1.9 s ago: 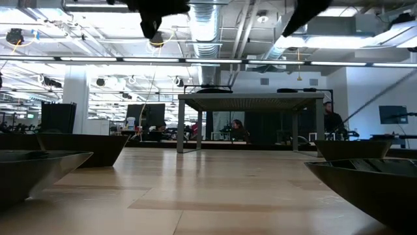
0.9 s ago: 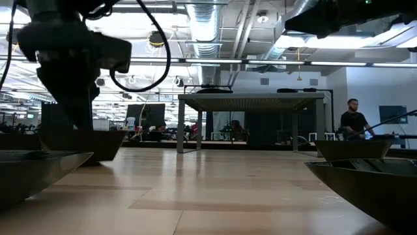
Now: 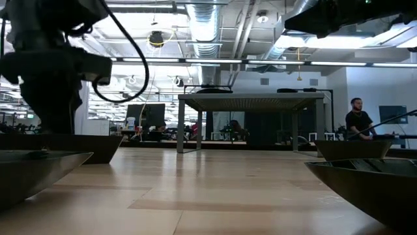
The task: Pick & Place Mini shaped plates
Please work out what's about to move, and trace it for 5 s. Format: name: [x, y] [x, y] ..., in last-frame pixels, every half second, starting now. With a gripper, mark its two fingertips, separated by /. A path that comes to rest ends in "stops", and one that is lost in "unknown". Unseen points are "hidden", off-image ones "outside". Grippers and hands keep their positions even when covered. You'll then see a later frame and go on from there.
black square mini plate: [73, 149] [131, 126] [190, 102] [248, 79] [250, 86] [251, 93] stops
black square mini plate: [16, 146] [16, 146] [16, 146] [16, 146] [16, 146] [16, 146] [16, 146] [16, 146] [39, 129] [98, 86] [206, 49]
robot's left gripper: [71, 145]/[68, 144] [123, 114]/[123, 114] [229, 17]/[229, 17] [243, 72]/[243, 72] [243, 79]/[243, 79] [248, 71]/[250, 71] [220, 40]/[218, 34] [41, 97]/[32, 93] outside outside [188, 46]/[188, 46]
robot's right gripper: [286, 23]/[285, 24] [286, 23]/[285, 24] [284, 26]/[284, 27] [286, 33]/[286, 34] [282, 43]/[282, 44] [282, 42]/[282, 43] [282, 41]/[282, 42] [282, 41]/[282, 42] [282, 41]/[282, 42] [282, 41]/[282, 41] [280, 33]/[280, 34]

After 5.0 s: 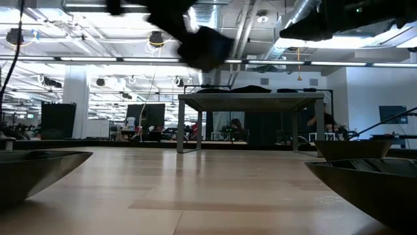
black square mini plate: [206, 49] [247, 57] [249, 78] [252, 85] [254, 91] stops
black square mini plate: [353, 153] [353, 153] [353, 153] [353, 153] [353, 153] [353, 153] [353, 153] [353, 153] [354, 153] [361, 149] [373, 140]
robot's left gripper: [188, 46]/[188, 46] [225, 66]/[225, 67] [236, 76]/[236, 77] [243, 78]/[241, 82] [250, 41]/[248, 45] [199, 29]/[194, 28] [178, 35]/[172, 34] [179, 36]/[174, 34] [180, 34]/[175, 32] [182, 31]/[178, 29] [183, 30]/[179, 27]
robot's right gripper: [280, 33]/[280, 34] [292, 51]/[291, 52] [293, 59]/[293, 60] [292, 58]/[292, 59] [293, 57]/[292, 59] [288, 50]/[286, 52] [291, 40]/[286, 51] [363, 111]/[356, 117] [395, 137]/[380, 138] [402, 163]/[384, 159] [388, 135]/[387, 135]

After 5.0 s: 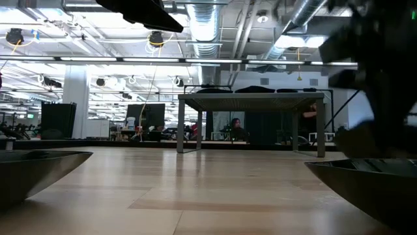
black square mini plate: [373, 140] [285, 32] [259, 60] [258, 83] [256, 89] stops
robot's left gripper: [183, 30]/[179, 27] [184, 28]/[180, 25] [185, 26]/[181, 24] [185, 26]/[181, 24] [185, 26]/[181, 23] [185, 26]/[181, 22] stops
robot's right gripper: [388, 135]/[387, 135] [302, 34]/[302, 34] [265, 57]/[265, 57] [260, 82]/[260, 82] [260, 82]/[258, 81] [268, 60]/[264, 57] [348, 10]/[342, 17] outside outside outside outside

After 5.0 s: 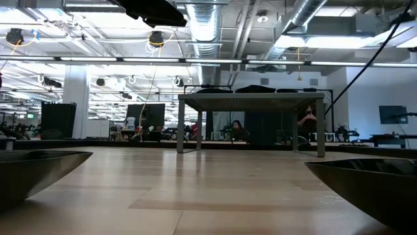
black square mini plate: hidden hidden hidden [303, 5] [293, 20] [277, 47] [260, 74] [255, 87] [253, 91] stops
robot's right gripper: outside outside outside [367, 43]/[367, 43] [278, 22]/[278, 22] [260, 72]/[260, 72] [259, 82]/[258, 82] [260, 80]/[258, 78] [272, 60]/[270, 58] [365, 12]/[363, 15] outside

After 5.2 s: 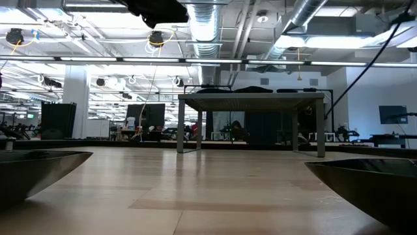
black square mini plate: hidden hidden hidden hidden hidden [300, 49] [265, 48] [257, 63] [258, 82] [253, 90] [253, 90]
robot's left gripper: [188, 20]/[186, 14] [195, 4]/outside [196, 6]/[195, 1] [196, 6]/[195, 1] [196, 5]/[195, 0] [196, 5]/outside [196, 5]/outside [196, 5]/[195, 0] [196, 5]/outside [196, 5]/outside outside
robot's right gripper: outside outside outside outside outside [357, 51]/[356, 50] [273, 38]/[273, 38] [259, 74]/[259, 74] [261, 78]/[261, 78] [262, 77]/[261, 75] [307, 11]/[302, 15]

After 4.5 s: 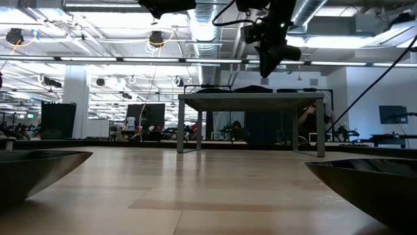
black oval mini plate: hidden hidden hidden hidden hidden hidden hidden [171, 76] [203, 55] [209, 63] [214, 80]
robot's left gripper: [196, 5]/outside outside [148, 47]/[147, 32] outside outside outside outside [175, 62]/[175, 62] [185, 59]/[185, 59] [194, 67]/[194, 67] [201, 75]/[202, 74]
robot's right gripper: [262, 77]/[261, 75] [307, 11]/[302, 15] [299, 43]/[296, 44] [296, 39]/[293, 40] [295, 38]/[293, 39] [296, 38]/[293, 39] [293, 34]/[291, 34] [291, 27]/[289, 28] [289, 36]/[287, 37] [281, 42]/[279, 43] [280, 39]/[278, 39]

